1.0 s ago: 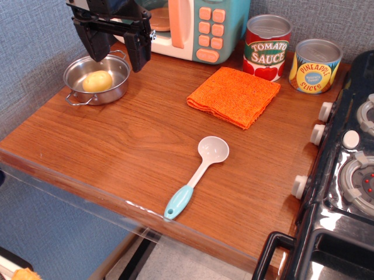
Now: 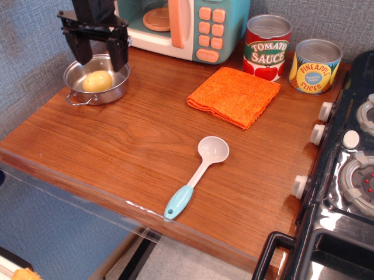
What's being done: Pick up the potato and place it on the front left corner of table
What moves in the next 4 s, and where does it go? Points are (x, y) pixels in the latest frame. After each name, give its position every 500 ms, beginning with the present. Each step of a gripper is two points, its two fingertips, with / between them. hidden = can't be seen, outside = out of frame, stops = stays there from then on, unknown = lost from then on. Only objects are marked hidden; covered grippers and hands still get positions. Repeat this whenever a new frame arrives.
yellow potato: (98, 82) (97, 82) (95, 82) (100, 75) (105, 42) (92, 105) (85, 138) (86, 143) (88, 149)
black robot gripper: (84, 62)/(119, 69) (75, 74)/(107, 81) (78, 81)/(104, 87) (85, 76)/(111, 81) (88, 43)/(114, 48) (74, 105)/(100, 113) (68, 137)/(95, 146) (64, 129)/(98, 140) (61, 121)/(100, 134)

